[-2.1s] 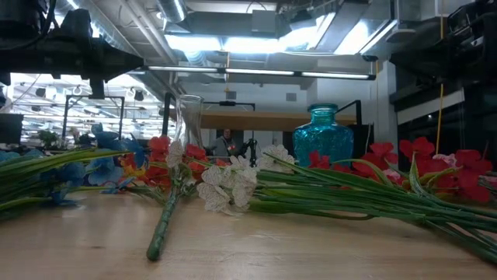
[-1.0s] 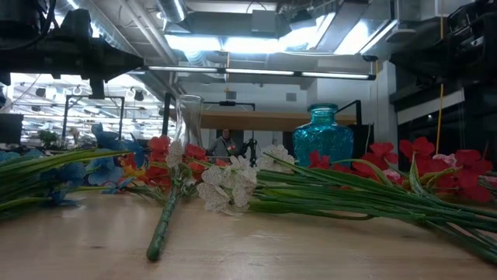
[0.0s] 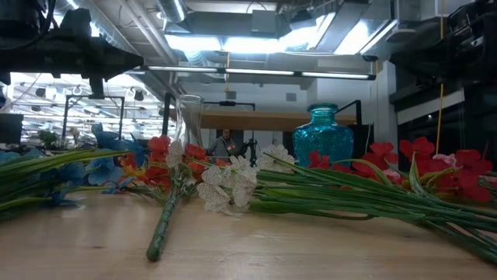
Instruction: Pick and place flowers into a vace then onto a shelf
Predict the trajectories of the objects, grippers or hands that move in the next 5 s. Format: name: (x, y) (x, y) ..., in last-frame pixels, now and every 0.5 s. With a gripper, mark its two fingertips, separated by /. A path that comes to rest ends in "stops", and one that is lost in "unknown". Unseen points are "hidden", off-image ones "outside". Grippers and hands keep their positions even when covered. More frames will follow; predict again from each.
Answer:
robot's left gripper: (143, 61)/(143, 60) (143, 62)/(143, 61) (141, 50)/(141, 49) (142, 51)/(142, 51) (143, 52)/(143, 52) (145, 44)/(145, 44) (146, 34)/(146, 34) (163, 19)/(163, 19) (155, 27)/(155, 27) stops
robot's right gripper: (390, 55)/(390, 55) (391, 51)/(390, 52) (391, 49)/(390, 50) (383, 53)/(383, 54) (370, 37)/(370, 38) (355, 23)/(354, 23) (338, 40)/(338, 40) (338, 23)/(338, 23) (366, 33)/(366, 33) (360, 30)/(360, 30) (371, 31)/(371, 32)

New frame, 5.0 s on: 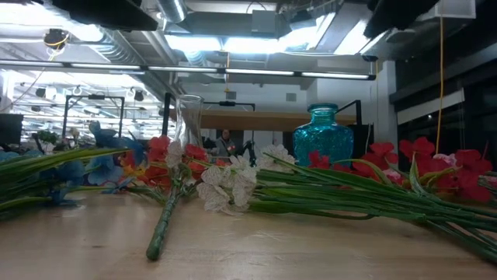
white flower bunch with green stems: (312, 191) (312, 191) (312, 191) (312, 191) (312, 191) (312, 191) (312, 191) (312, 194) (311, 196) (310, 197) (303, 167)
robot's right gripper: (371, 31)/(371, 32) (394, 28)/(392, 31) (389, 24)/(381, 39) (397, 26)/(380, 58) (398, 71)/(381, 94) (388, 156)/(374, 160) (370, 156)/(363, 162) (376, 191)/(369, 192) (380, 220)/(374, 217) (377, 227)/(373, 225) (375, 195)/(375, 196)

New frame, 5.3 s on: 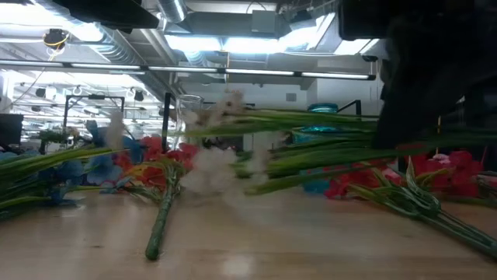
white flower bunch with green stems: (299, 149) (307, 92) (315, 35) (304, 16) (310, 10) (317, 2) (309, 2) (297, 10) (295, 19) (295, 28) (287, 36)
robot's right gripper: (381, 151)/(381, 152) (423, 96)/(423, 96) (398, 32)/(398, 33) (346, 21)/(346, 21) (305, 8)/(306, 9) outside outside (291, 13)/(291, 14) (308, 25)/(308, 25) (302, 45)/(302, 45) (298, 59)/(298, 60)

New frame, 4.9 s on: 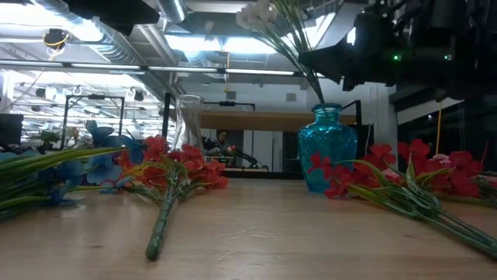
robot's right gripper: (298, 56)/(299, 58) (297, 64)/(297, 65) (297, 63)/(298, 68) (312, 44)/(312, 51) (336, 43)/(332, 52) (341, 35)/(339, 41) (360, 31)/(360, 31) (394, 64)/(394, 64) (426, 72)/(426, 72) (487, 50)/(486, 50) (483, 71)/(483, 72)

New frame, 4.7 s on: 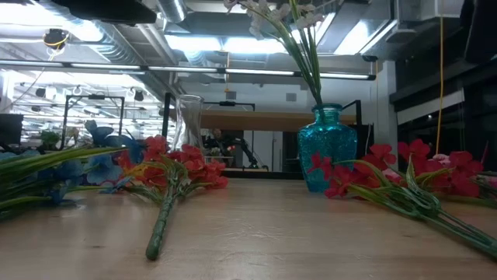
red flower bunch with green stems: (412, 184) (412, 184) (412, 184) (412, 184) (412, 184) (412, 184) (408, 186) (401, 191) (390, 194) (377, 186) (372, 163)
robot's left gripper: (155, 18)/(155, 18) (156, 15)/(156, 14) (156, 15)/(156, 14) (156, 14)/(155, 14) (155, 14)/(155, 14) (155, 14)/(155, 14) (155, 14)/(155, 14) (155, 14)/(155, 14) (154, 17)/(154, 17) (147, 11)/(147, 11) (140, 5)/(140, 5)
robot's right gripper: (483, 66)/(483, 66) (483, 70)/(483, 72) (438, 86)/(442, 93) (423, 120)/(443, 138) (408, 153)/(437, 172) (403, 169)/(435, 186) (396, 207)/(429, 217) (377, 195)/(407, 205) (381, 201)/(409, 206) (424, 212)/(428, 212) (442, 186)/(443, 186)

